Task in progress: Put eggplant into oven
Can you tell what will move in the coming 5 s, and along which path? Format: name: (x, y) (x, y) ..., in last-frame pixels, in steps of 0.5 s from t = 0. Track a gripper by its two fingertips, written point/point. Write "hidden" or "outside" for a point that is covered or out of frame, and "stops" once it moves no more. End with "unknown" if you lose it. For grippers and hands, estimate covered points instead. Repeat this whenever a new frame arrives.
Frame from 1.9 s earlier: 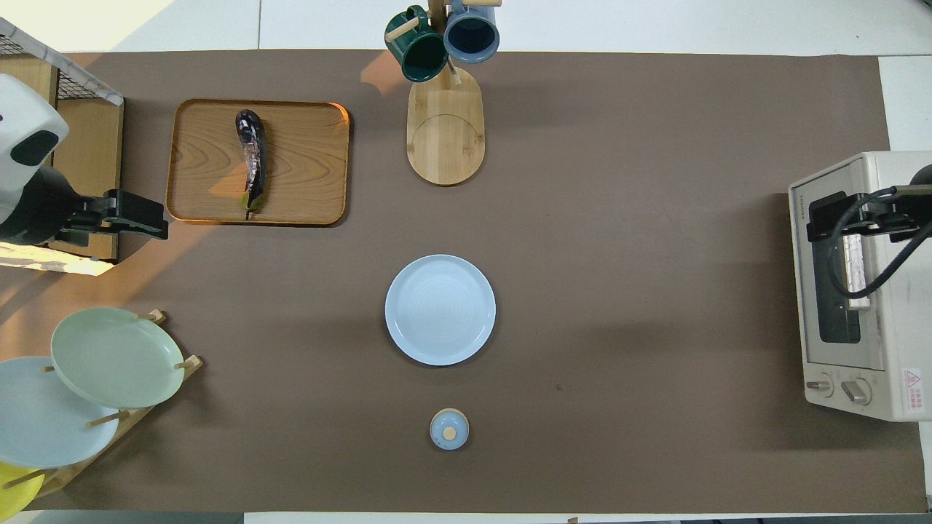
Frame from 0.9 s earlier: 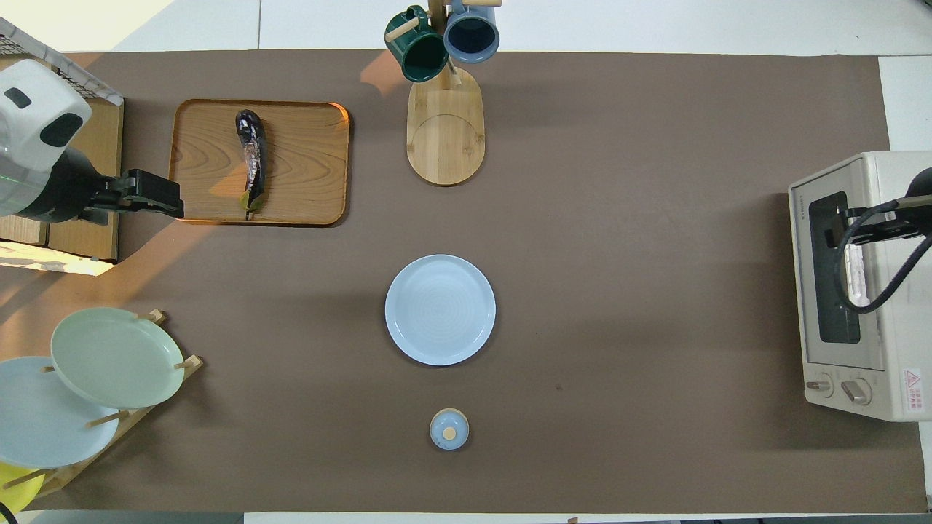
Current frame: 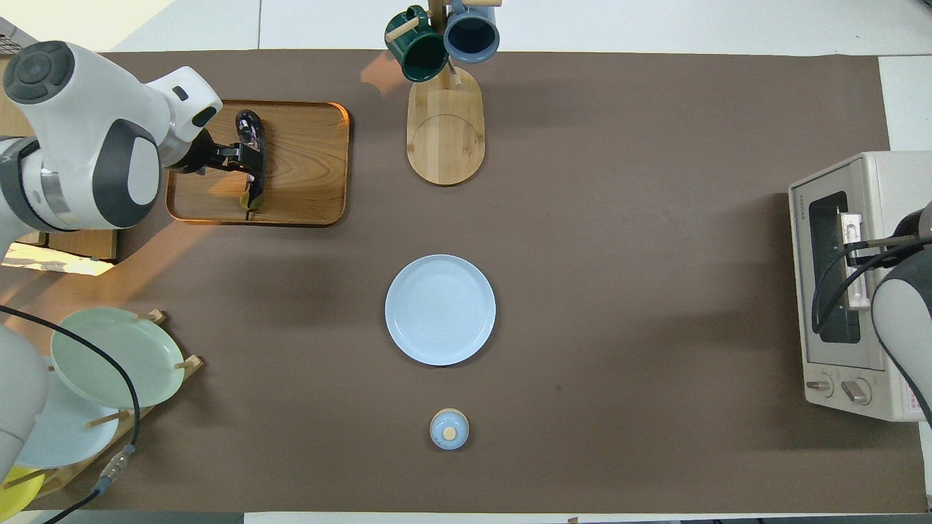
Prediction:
purple eggplant: (253, 160) (254, 160) (255, 160) (258, 160) (258, 150) (291, 173) (383, 257) (440, 309) (441, 309) (434, 309) hidden
oven door with glass window: (836, 266) (836, 266) (811, 265) (772, 268) (758, 272) stops
robot's left gripper: (254, 167)/(203, 165) (271, 164)/(223, 159) (277, 166)/(234, 160) (272, 168)/(244, 164) (265, 159)/(251, 157) (285, 173)/(269, 174) (408, 261)/(391, 263) (449, 310)/(434, 312) (450, 304)/(428, 306) (402, 262)/(347, 267) (214, 222)/(153, 223)
robot's right gripper: (867, 261)/(866, 261) (855, 274)/(854, 274) (811, 276)/(810, 276) (728, 277)/(728, 277) (705, 276)/(704, 276) (698, 280)/(698, 280) (669, 281)/(668, 281) (689, 269)/(647, 271) (681, 262)/(627, 268) (666, 259)/(610, 267) (539, 258)/(477, 260)

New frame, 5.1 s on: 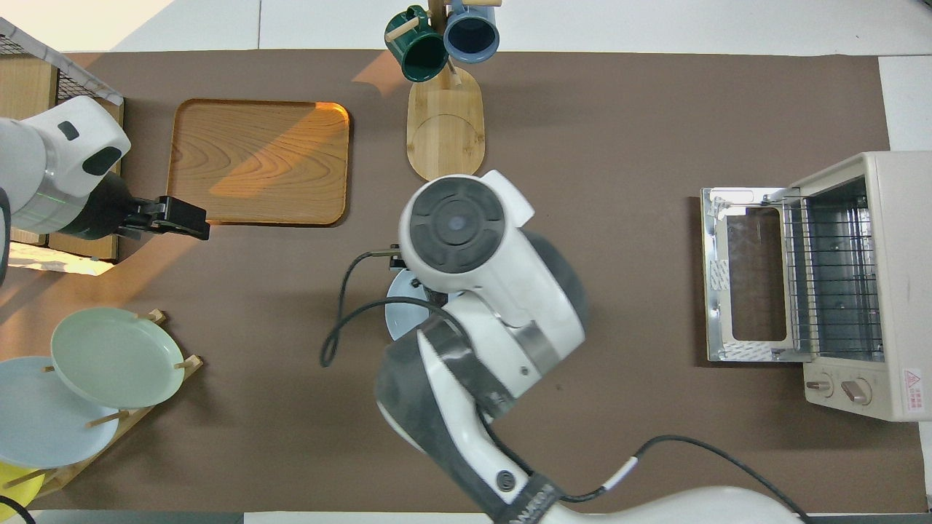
purple eggplant: hidden (433, 309) (434, 309) (432, 309) (479, 295) (570, 259) (698, 258) hidden hidden hidden hidden
light blue plate: (440, 310) (440, 310) (440, 310) (439, 309) (474, 296) (556, 258) (681, 259) hidden (818, 262) (824, 265) (829, 268)
robot's left gripper: (202, 228)/(138, 229) (176, 249)/(106, 249) (168, 254)/(96, 252) (155, 233)/(80, 240) (138, 231)/(62, 238) (134, 228)/(59, 233) (133, 228)/(57, 233) (133, 228)/(57, 233) (139, 237)/(63, 240) stops
robot's right gripper: (484, 264)/(422, 262) (385, 303)/(331, 302) (393, 313)/(367, 314) (389, 317)/(386, 317) (417, 305)/(416, 305) (496, 266)/(495, 266) (620, 269)/(618, 269) (690, 280)/(688, 281) (754, 274)/(753, 275) (776, 283)/(774, 284) (782, 287)/(778, 288)

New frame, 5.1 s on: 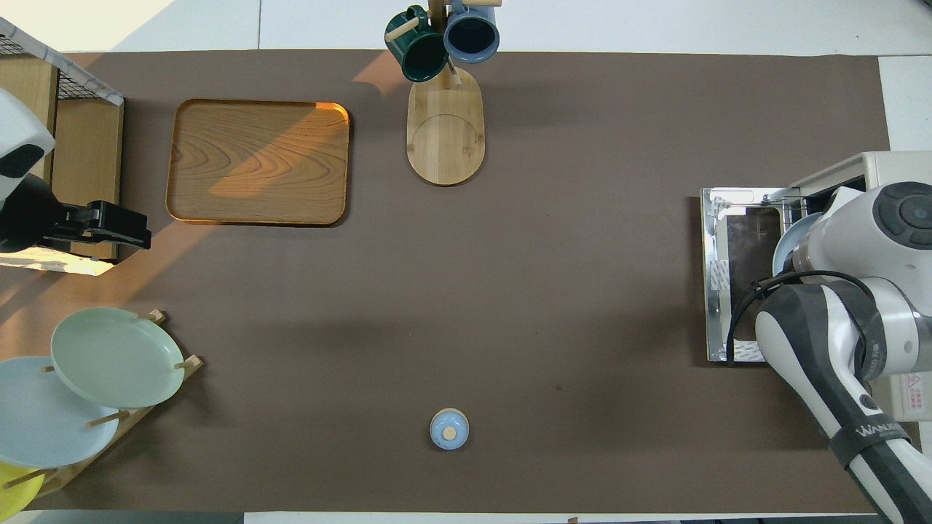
light blue plate: (829, 268) (828, 269) (834, 271) (834, 271) (834, 271) (847, 272) hidden (874, 271) stops
oven door with glass window: (754, 274) (754, 274) (754, 274) (754, 274) (754, 274) (790, 268) (827, 266) (836, 266) stops
robot's left gripper: (141, 238)/(65, 241) (138, 237)/(62, 241) (128, 237)/(51, 241) (118, 237)/(41, 241) stops
robot's right gripper: (783, 287)/(776, 289) (775, 281)/(761, 285) (670, 263)/(670, 263) (686, 270)/(686, 270) (697, 271)/(697, 272) (736, 249)/(736, 249) (818, 239)/(818, 240) (855, 251)/(850, 252) (868, 237)/(824, 246) (890, 233)/(813, 247) (897, 228)/(819, 243)

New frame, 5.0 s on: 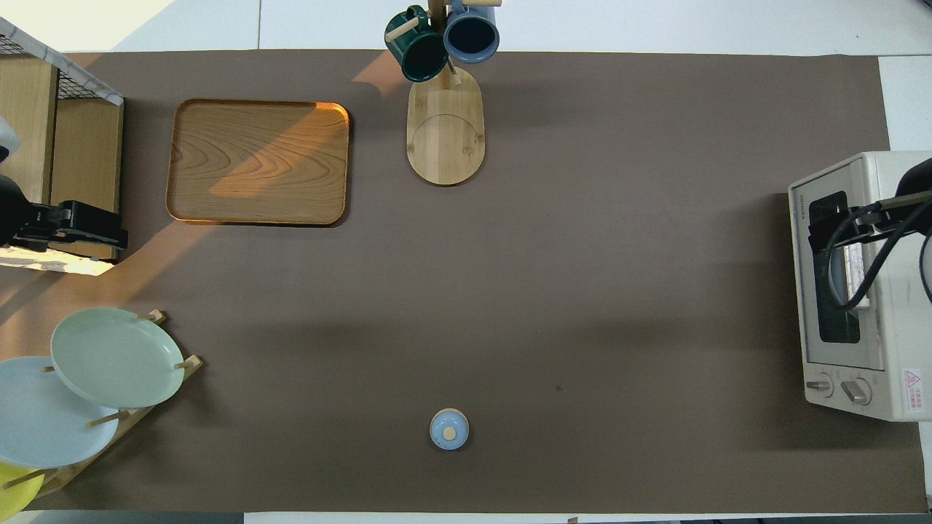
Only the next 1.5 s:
robot's right gripper: (897, 228)/(819, 243) (912, 231)/(830, 245) (918, 232)/(836, 245) (910, 233)/(828, 244)

